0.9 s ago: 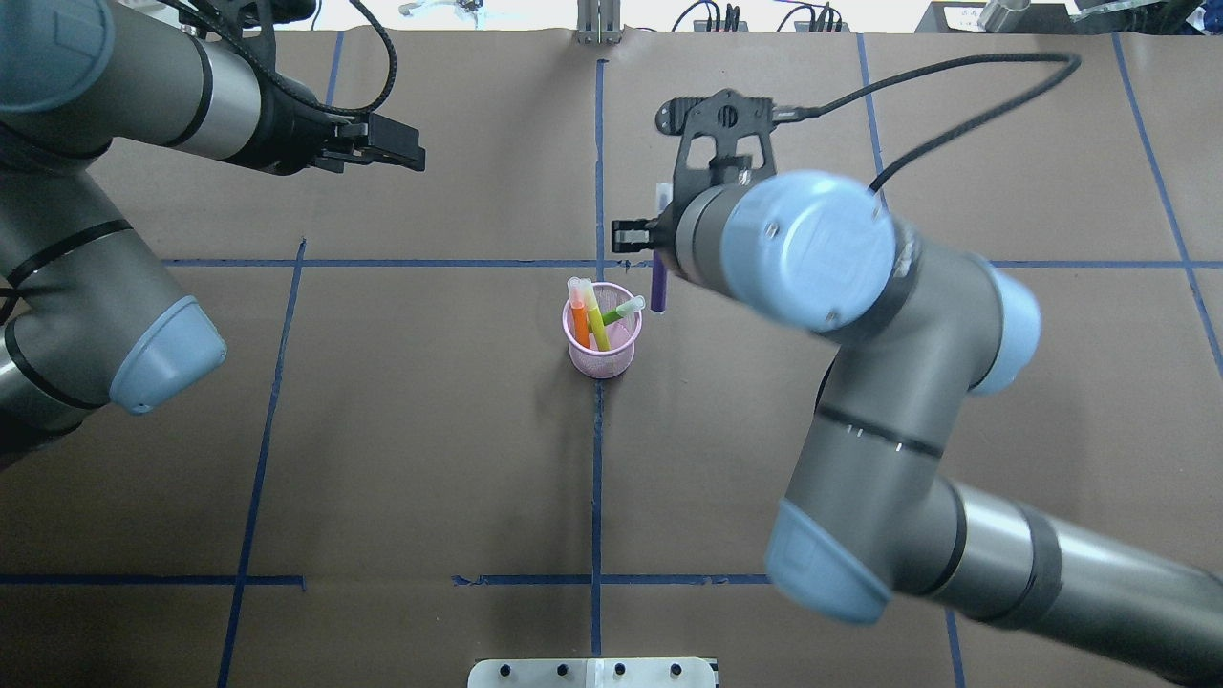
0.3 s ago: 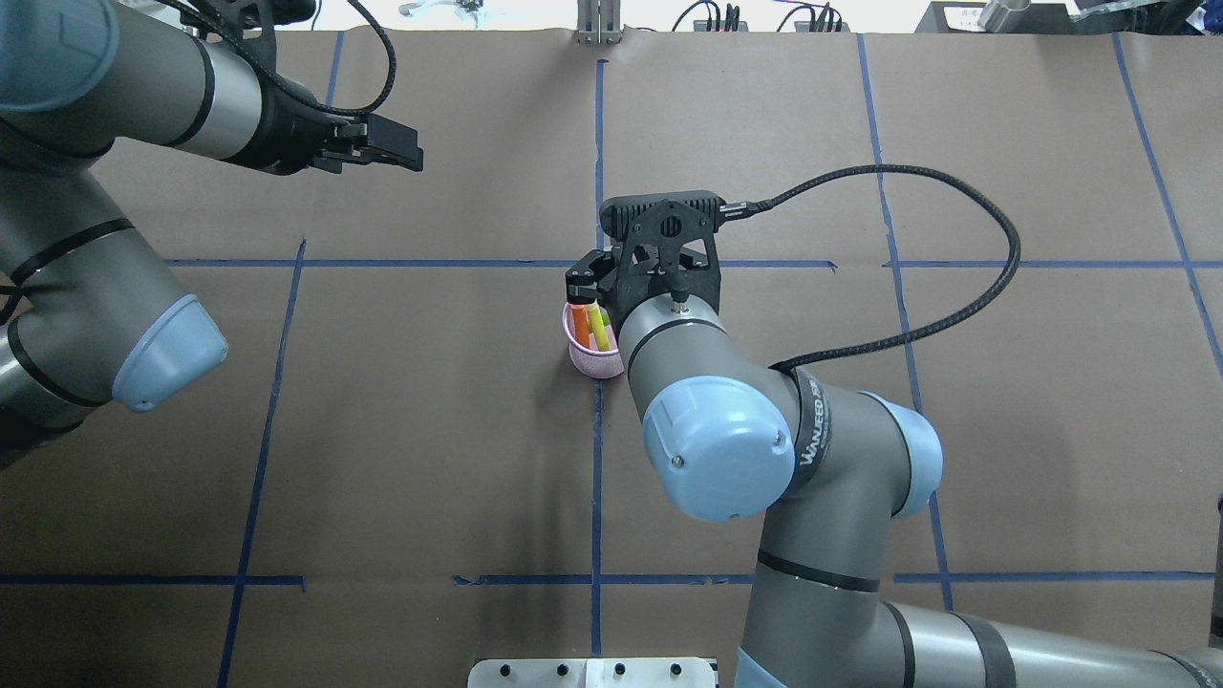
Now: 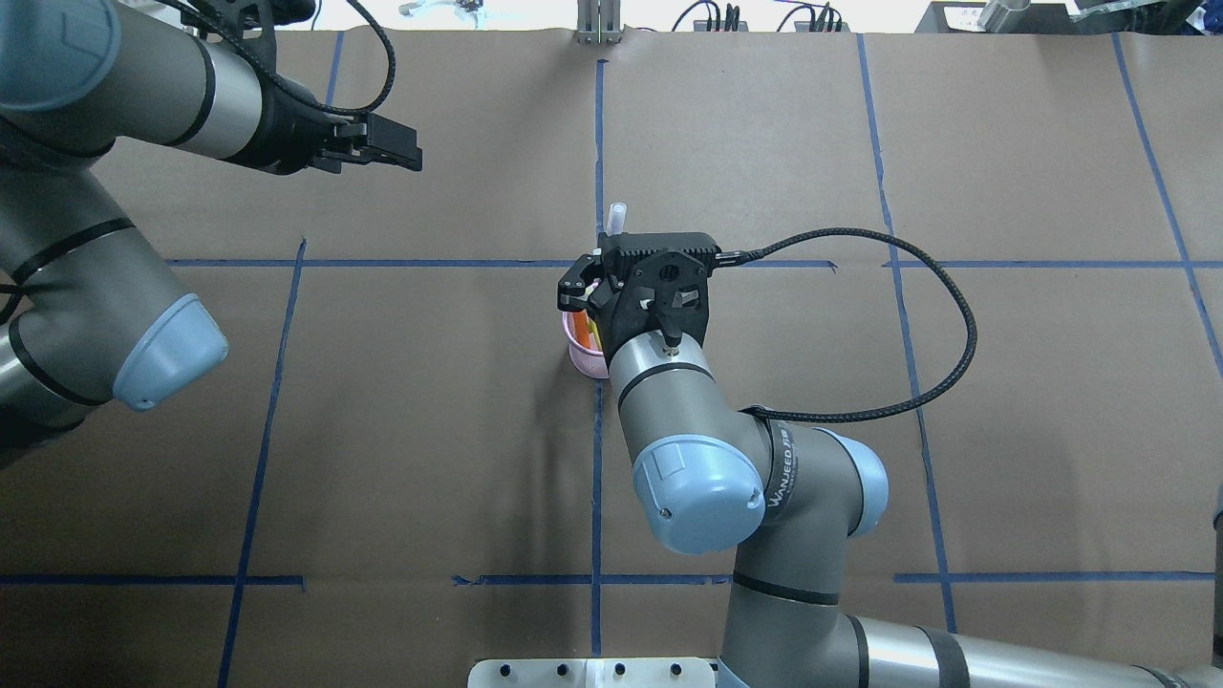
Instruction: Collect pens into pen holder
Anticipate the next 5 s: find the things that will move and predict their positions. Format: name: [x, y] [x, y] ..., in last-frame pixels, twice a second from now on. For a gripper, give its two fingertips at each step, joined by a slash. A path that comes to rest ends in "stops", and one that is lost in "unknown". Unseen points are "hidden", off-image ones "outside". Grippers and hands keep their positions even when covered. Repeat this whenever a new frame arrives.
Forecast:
purple highlighter pen: [613, 262] [612, 278] [610, 302] [605, 321] stops
robot's left gripper: [344, 164]/[418, 161] [344, 164]/[418, 162] [344, 164]/[418, 162] [344, 164]/[418, 162] [343, 164]/[417, 161] [327, 159]/[401, 156] [249, 134]/[324, 139] [101, 112]/[179, 136] outside outside outside
robot's right gripper: [606, 239]/[622, 239] [605, 265]/[620, 265] [604, 299]/[620, 298] [586, 303]/[637, 300] [567, 267]/[654, 267] [616, 215]/[697, 218] [744, 154]/[821, 153] [922, 134]/[1002, 119] [1131, 144]/[1209, 131] outside outside

